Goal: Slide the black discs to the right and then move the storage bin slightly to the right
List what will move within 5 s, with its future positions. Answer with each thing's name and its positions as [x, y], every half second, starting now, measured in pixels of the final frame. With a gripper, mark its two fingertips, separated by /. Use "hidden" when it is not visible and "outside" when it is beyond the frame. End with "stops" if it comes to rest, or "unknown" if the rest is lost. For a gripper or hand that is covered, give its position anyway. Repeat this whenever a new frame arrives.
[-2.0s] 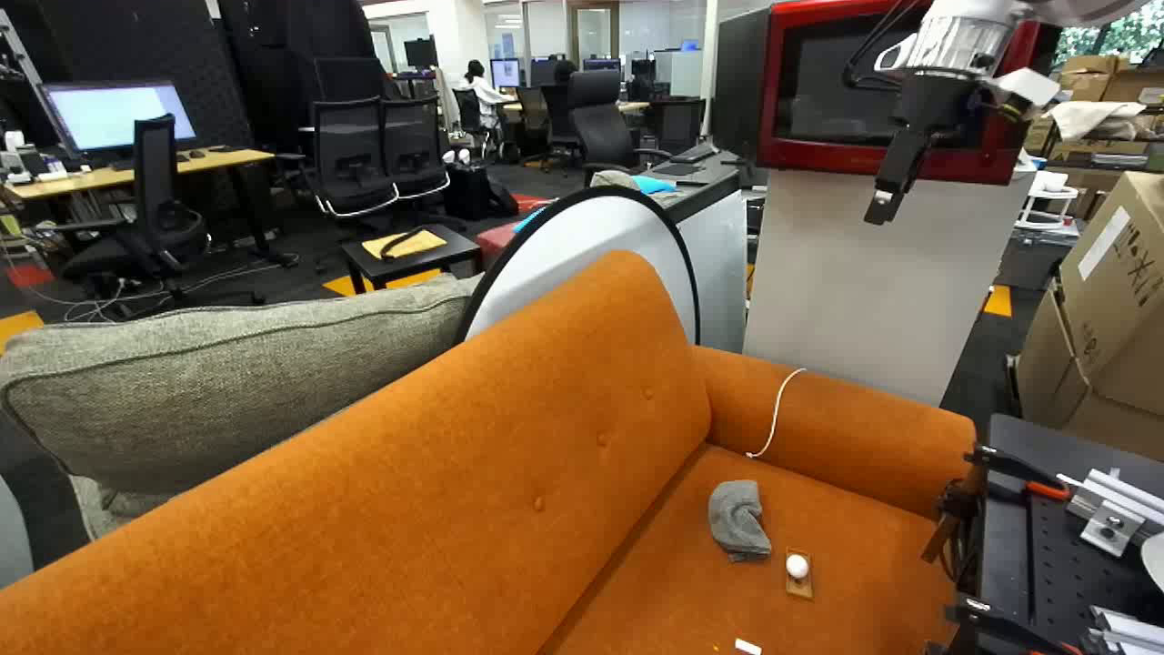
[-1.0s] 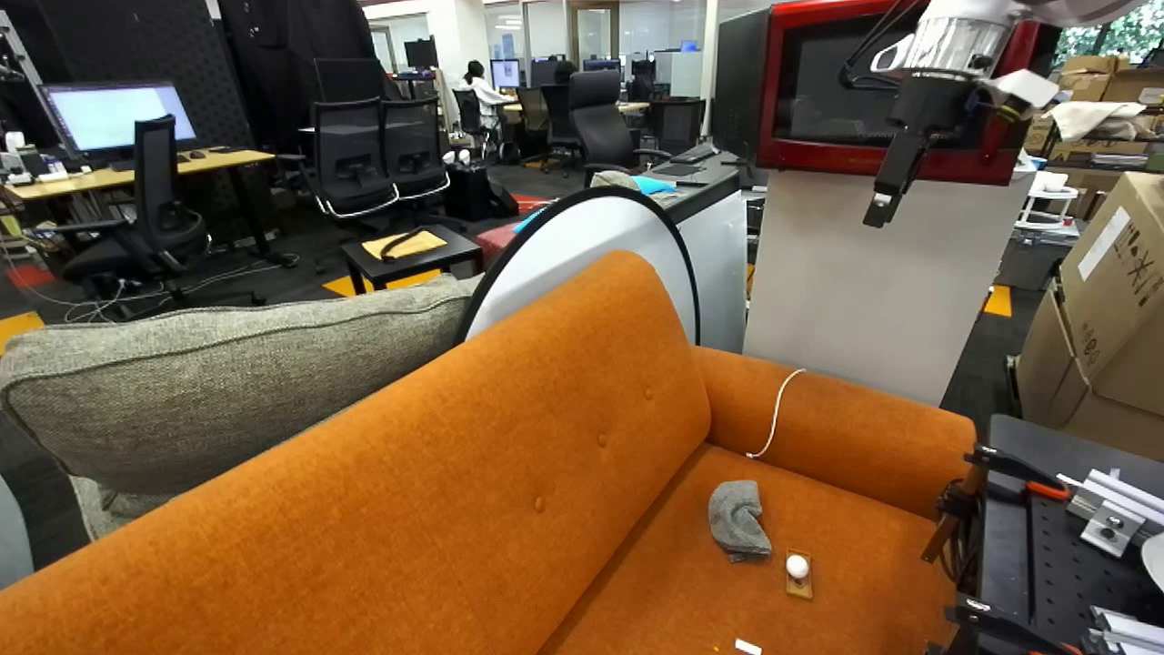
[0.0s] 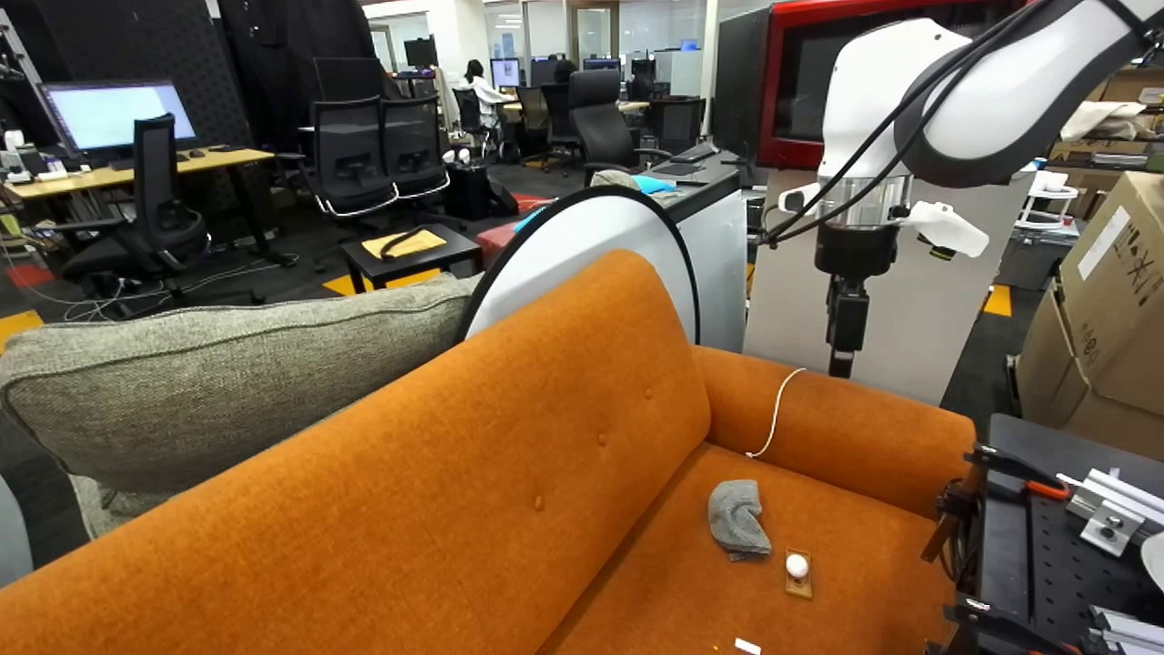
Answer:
gripper: [833, 341]/[838, 372] [831, 341]/[837, 372] [793, 411]/[804, 449] [743, 474]/[754, 518] [744, 469]/[754, 513] [717, 485]/[720, 532] [686, 550]/[688, 603] [678, 557]/[679, 611] [684, 572]/[683, 626] [668, 613]/outside [652, 626]/outside

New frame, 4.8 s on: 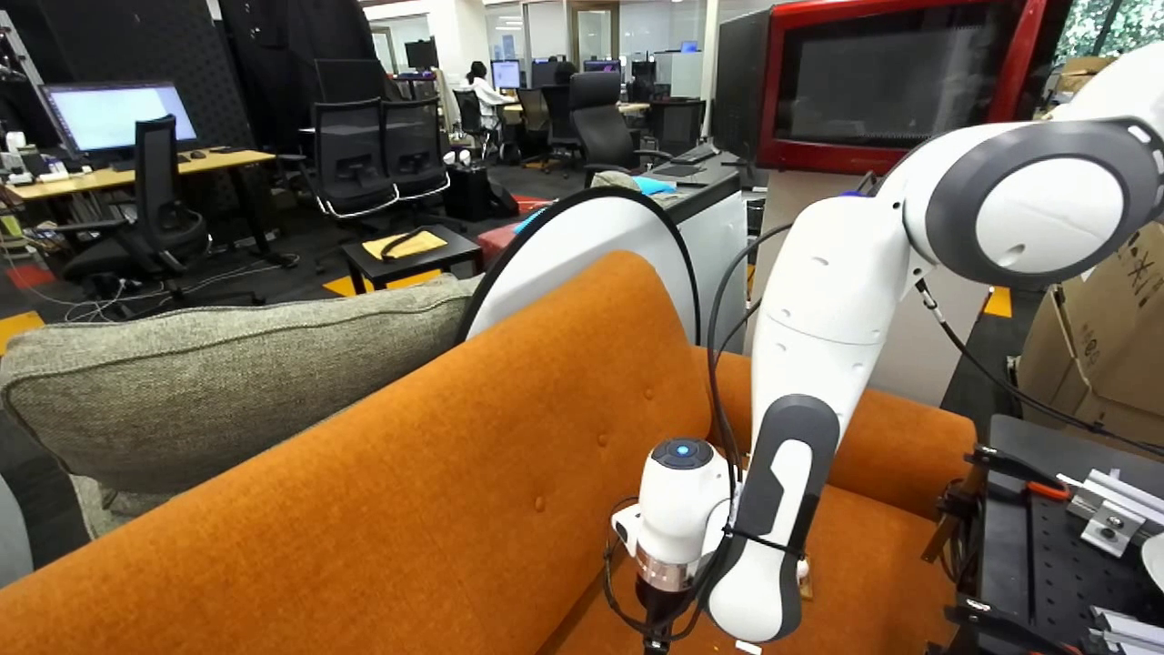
black disc: hidden hidden hidden hidden hidden hidden [658, 650] [670, 614] [684, 583] [692, 568] [693, 566]
gripper: [657, 618]/outside [653, 641]/outside outside outside outside outside [660, 653]/outside [675, 594]/[673, 602] [692, 547]/[689, 553] [706, 547]/[693, 568] [690, 536]/[663, 571]

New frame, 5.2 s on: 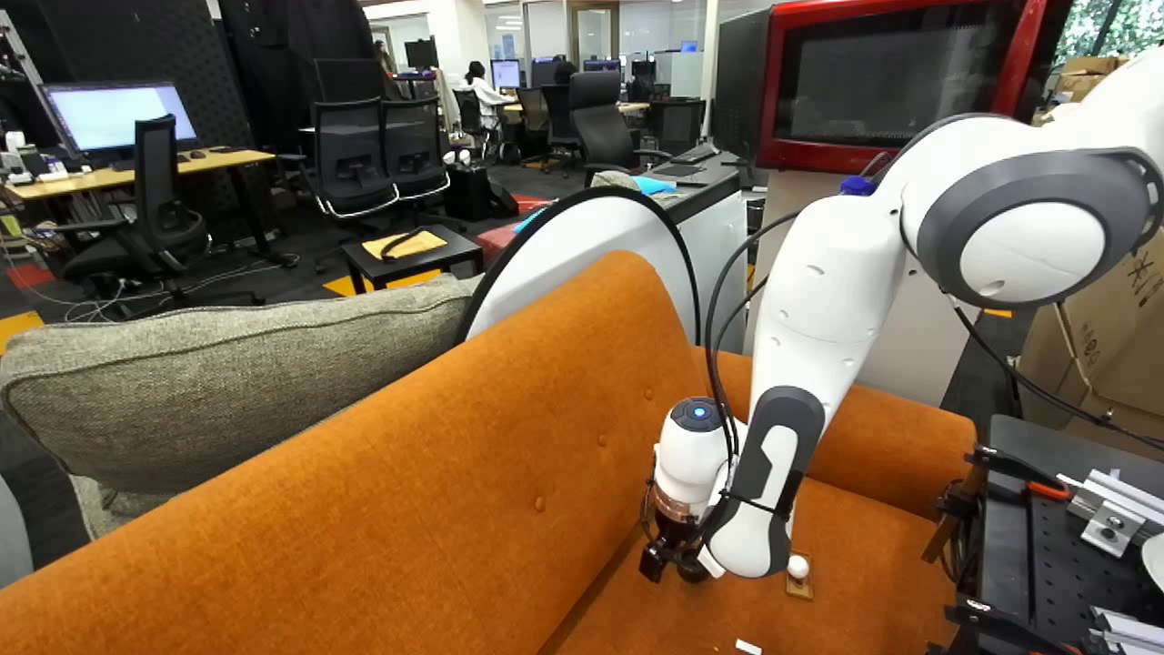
gripper: [684, 538]/[655, 574] [698, 576]/[672, 620] [740, 623]/outside [764, 653]/outside outside outside outside outside outside outside outside

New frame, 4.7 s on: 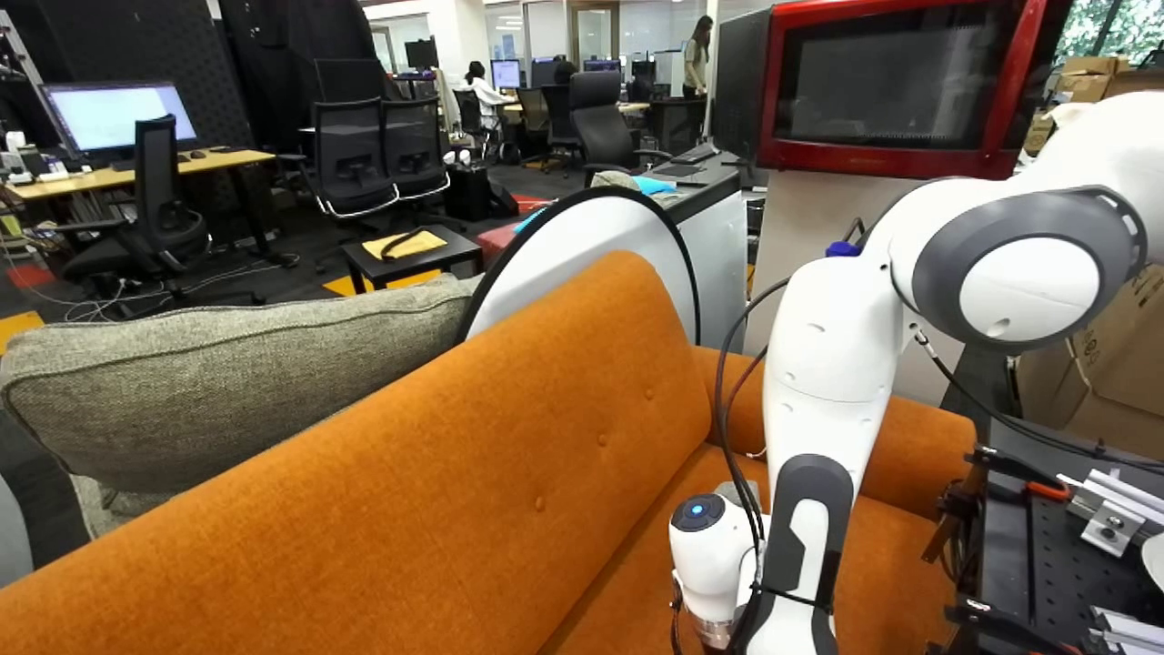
black disc: hidden [731, 651] [736, 640] [741, 629] [746, 619] hidden hidden hidden hidden hidden hidden
gripper: outside outside [748, 607]/[744, 614] [762, 598]/[751, 611] [743, 572]/[714, 601] [700, 588]/[667, 626] [658, 648]/outside outside outside outside outside

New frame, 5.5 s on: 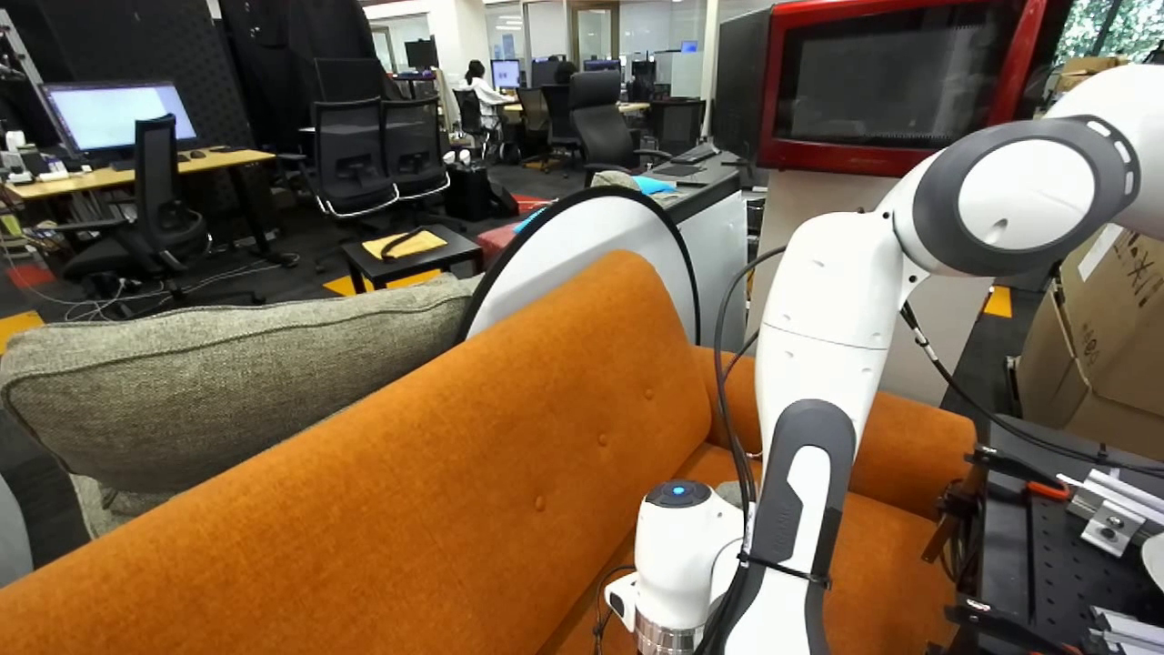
clear plastic storage bin: hidden hidden hidden [633, 650] [633, 649] [633, 649] [607, 652] [587, 653] stops
gripper: outside outside [711, 648]/outside [723, 647]/outside [716, 644]/outside [716, 640]/outside outside outside outside [677, 620]/outside [663, 583]/[642, 622]

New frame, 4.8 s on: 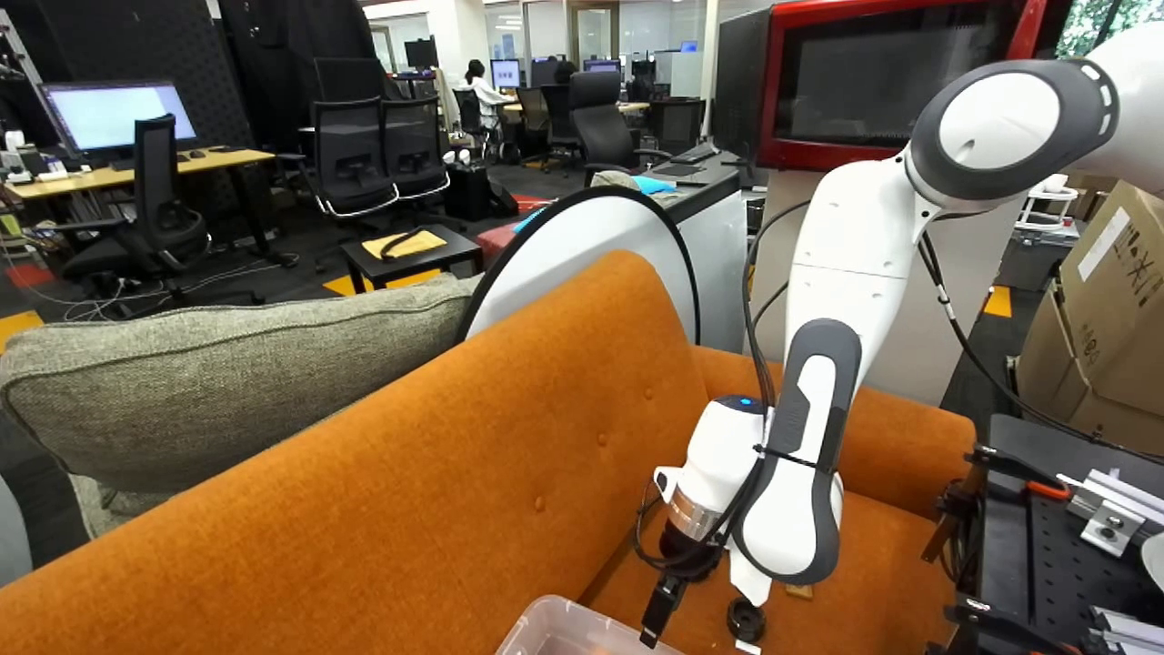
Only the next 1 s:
gripper: [668, 598]/[648, 639] [657, 562]/[633, 596] [651, 551]/[626, 584]

